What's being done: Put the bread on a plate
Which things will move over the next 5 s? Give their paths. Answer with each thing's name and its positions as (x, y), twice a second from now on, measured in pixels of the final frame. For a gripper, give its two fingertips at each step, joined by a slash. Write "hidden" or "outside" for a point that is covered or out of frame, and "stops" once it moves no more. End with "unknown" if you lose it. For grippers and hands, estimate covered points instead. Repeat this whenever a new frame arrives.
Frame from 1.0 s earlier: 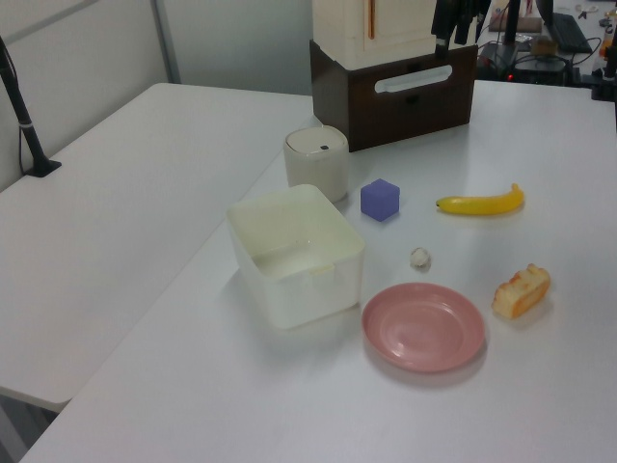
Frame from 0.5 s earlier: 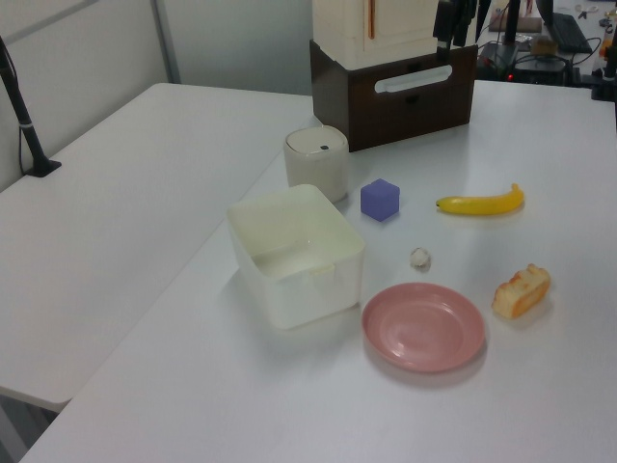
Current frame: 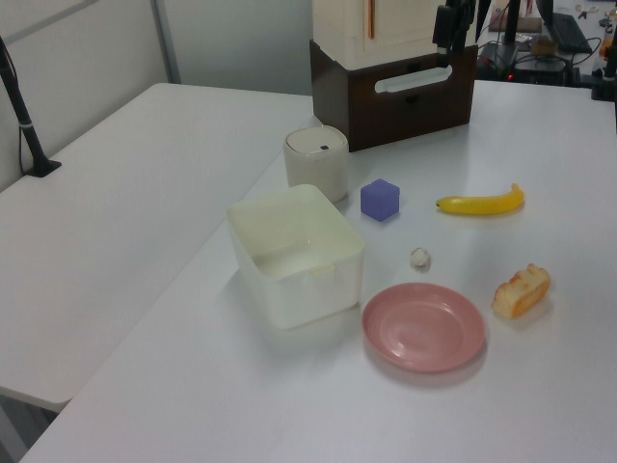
toasted bread piece: (522, 291) (522, 291) (522, 291) (522, 291) (522, 291) (522, 291) (519, 292) (501, 283) (468, 217) (429, 250) (441, 295)
gripper: (458, 53)/(442, 68) (472, 93)/(464, 110) (521, 173)/(549, 202) (518, 195)/(550, 226) (513, 243)/(539, 282) (522, 263)/(552, 302) (515, 263)/(536, 292) (506, 271)/(509, 275) (474, 207)/(476, 209) (434, 247)/(434, 250) (453, 259)/(453, 283)

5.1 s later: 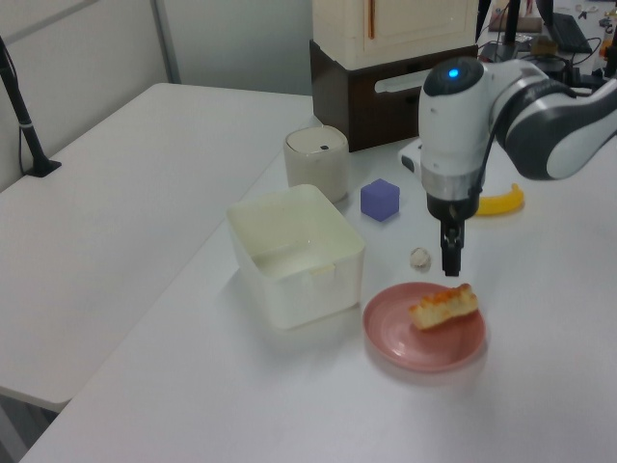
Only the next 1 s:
toasted bread piece: (443, 307) (448, 323) (448, 324)
gripper: (453, 243)/(452, 275) (454, 149)/(444, 182) (447, 57)/(425, 74)

